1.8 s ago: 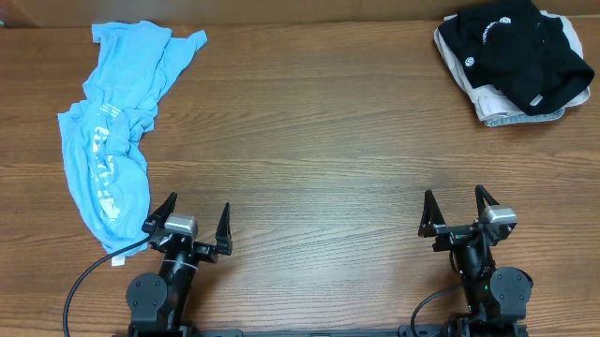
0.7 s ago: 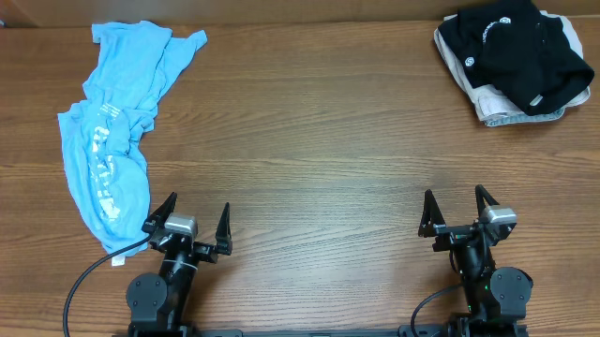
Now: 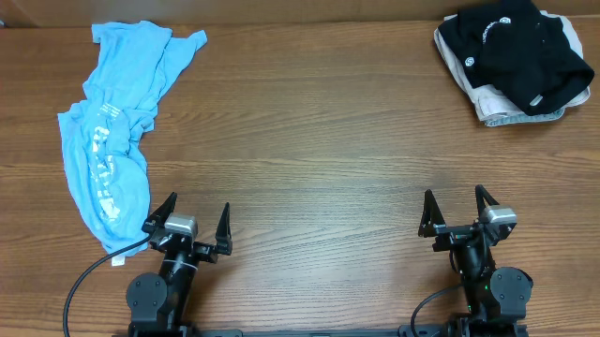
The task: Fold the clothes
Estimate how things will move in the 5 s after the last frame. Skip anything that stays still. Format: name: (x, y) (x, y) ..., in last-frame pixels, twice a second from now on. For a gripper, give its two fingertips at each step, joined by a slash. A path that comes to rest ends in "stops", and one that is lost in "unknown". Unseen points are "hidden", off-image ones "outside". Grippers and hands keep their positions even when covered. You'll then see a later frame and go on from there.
light blue T-shirt: (118, 122) (118, 122) (118, 122) (118, 122) (118, 122) (118, 122) (118, 122) (118, 122) (118, 122) (119, 122) (146, 122)
robot's left gripper: (177, 194)/(226, 204) (176, 193)/(226, 204) (157, 179)/(213, 191) (161, 156)/(214, 167) (179, 165)/(225, 171) (154, 195)/(196, 193) (140, 208)/(176, 204) (137, 216)/(165, 211) (135, 215)/(161, 211) (149, 214)/(149, 214) (208, 143)/(208, 143)
robot's right gripper: (427, 193)/(476, 187) (422, 194)/(466, 187) (427, 192)/(475, 178) (421, 159)/(466, 152) (383, 151)/(411, 151) (381, 153)/(407, 156) (382, 150)/(409, 154) (382, 152)/(410, 157) (386, 156)/(415, 163) stops

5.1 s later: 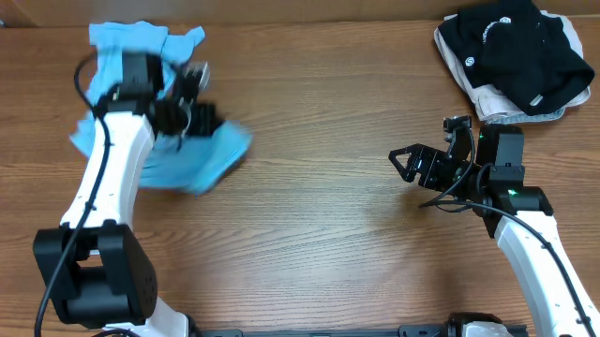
light blue T-shirt: (153, 122) (270, 99) (289, 110) (290, 120) (290, 121) (302, 127) (341, 174) (380, 222) (388, 242) (360, 235) (322, 220)
robot's left gripper: (228, 111)/(228, 111) (301, 19)/(301, 19) (305, 10)/(305, 10) (300, 21)/(300, 21) (295, 27)/(295, 27) (278, 18)/(278, 18) outside (190, 35)/(190, 35) (249, 40)/(249, 40) (153, 3)/(153, 3) outside
robot's right gripper: (390, 156)/(416, 163) (390, 152)/(415, 156) (354, 152)/(380, 146) (302, 152)/(332, 137) (334, 130)/(334, 130) (414, 106)/(414, 106) (487, 115)/(487, 115) (548, 146)/(548, 146) (400, 116)/(400, 116) (271, 113)/(272, 113) (217, 108)/(217, 108)

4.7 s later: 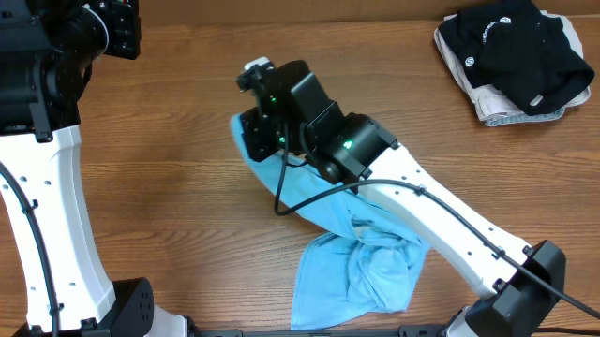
light blue T-shirt: (345, 230) (306, 214) (267, 198) (241, 185) (270, 186) (314, 189) (318, 192) (318, 192) (314, 185) (309, 172) (306, 154)
robot's left gripper: (127, 1)/(127, 1) outside outside outside (73, 9)/(77, 9) (188, 43)/(190, 44) (274, 95)/(288, 102) (264, 118)/(285, 129) (273, 142)/(273, 142) (245, 74)/(245, 74) (186, 21)/(186, 21)
robot's right gripper: (238, 124)/(238, 124) (226, 72)/(226, 72) (279, 1)/(279, 0) (145, 65)/(146, 65) (372, 77)/(372, 77) (462, 100)/(462, 100) (456, 118)/(457, 118) (455, 117)/(457, 117) (455, 115)/(457, 116) (443, 109)/(443, 109) (478, 86)/(478, 86)

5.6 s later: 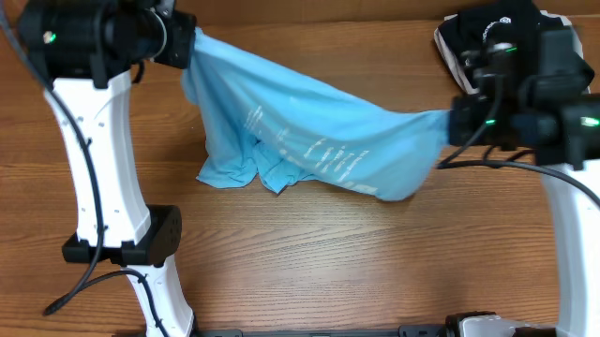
light blue T-shirt: (303, 132) (316, 151) (323, 163) stops
robot's left gripper: (185, 39)/(185, 39) (241, 114)/(242, 115) (260, 133)/(260, 134) (244, 112)/(282, 124) (211, 117)/(249, 127) (236, 151)/(265, 167) (238, 144)/(264, 160) (236, 138)/(259, 156) (244, 142)/(260, 155) (254, 152)/(257, 156) (255, 148)/(255, 148)
robot's right gripper: (446, 123)/(447, 123) (444, 136)/(444, 136) (450, 131)/(450, 131) (450, 130)/(452, 131) (450, 130)/(454, 131) (439, 127)/(465, 133) stops

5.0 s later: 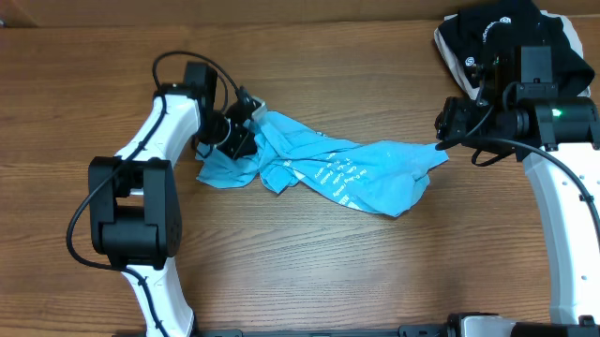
light blue T-shirt: (321, 166) (312, 158) (304, 150) (305, 152) (306, 155) (306, 154) (305, 153) (304, 152) stops
robot's left gripper: (255, 148)/(255, 148) (223, 75)/(223, 75) (213, 73)/(220, 77) (213, 79)/(234, 92) (204, 85)/(242, 103) (194, 100)/(232, 106) (201, 85)/(238, 89) (205, 62)/(243, 67) (219, 68)/(255, 76) (225, 70)/(258, 79) (236, 86)/(236, 86)
robot's right gripper: (436, 125)/(468, 133) (436, 124)/(468, 131) (432, 125)/(464, 133) (431, 127)/(463, 134) (429, 121)/(463, 128) (426, 129)/(459, 136) (425, 127)/(459, 134) (425, 124)/(459, 131) stops

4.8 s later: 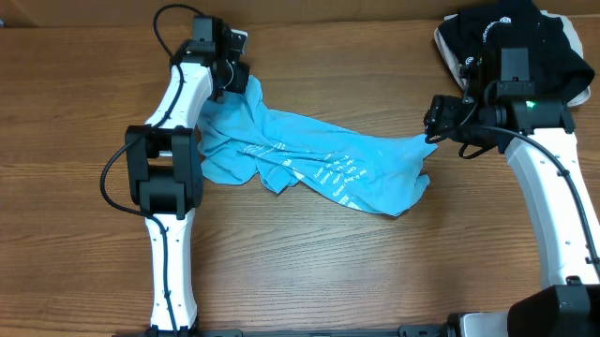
light blue T-shirt: (305, 153) (296, 143) (290, 140) (289, 144) (289, 146) (292, 144) (293, 147) (286, 159) (300, 169) stops
robot's left gripper: (239, 78)/(241, 79) (224, 61)/(224, 61) (198, 14)/(198, 14) (198, 18)/(199, 18) (198, 18)/(199, 18) (198, 11)/(198, 12) (201, 45)/(201, 45) (213, 89)/(214, 89) (208, 92)/(208, 92) (208, 87)/(209, 87) (208, 87)/(209, 87)
robot's right gripper: (425, 121)/(459, 128) (425, 120)/(459, 127) (421, 125)/(453, 132) (404, 108)/(429, 112) (374, 132)/(393, 134) (387, 135)/(387, 135) (404, 127)/(405, 127) (394, 221)/(394, 221) (365, 233)/(390, 245) (378, 227)/(404, 239) (388, 234)/(388, 234)

